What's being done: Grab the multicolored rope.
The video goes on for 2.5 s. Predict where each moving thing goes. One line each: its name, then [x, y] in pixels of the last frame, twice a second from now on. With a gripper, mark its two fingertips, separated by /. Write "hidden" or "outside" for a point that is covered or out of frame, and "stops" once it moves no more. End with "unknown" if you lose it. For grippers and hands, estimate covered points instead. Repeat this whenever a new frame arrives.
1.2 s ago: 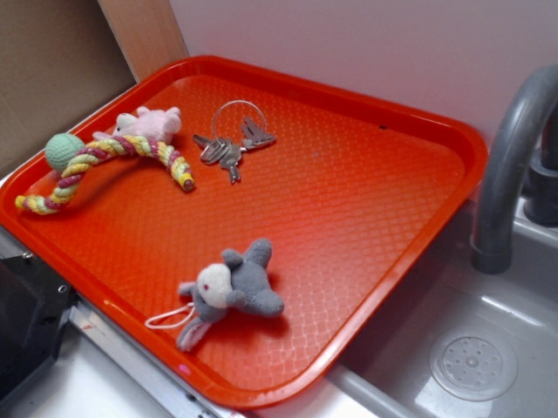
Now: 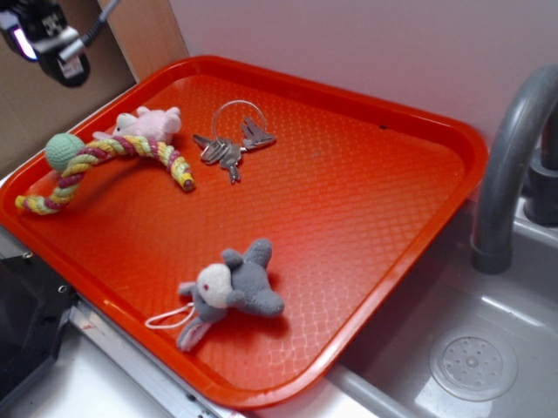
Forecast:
multicolored rope: [104, 165] [104, 165] [104, 165] [103, 167] [103, 163] [99, 115]
robot's right gripper: [44, 51]/[79, 69] [66, 83]/[104, 111] [80, 115]/[115, 147] [93, 132]/[123, 167] [99, 140]/[114, 157] [78, 88]/[94, 101]

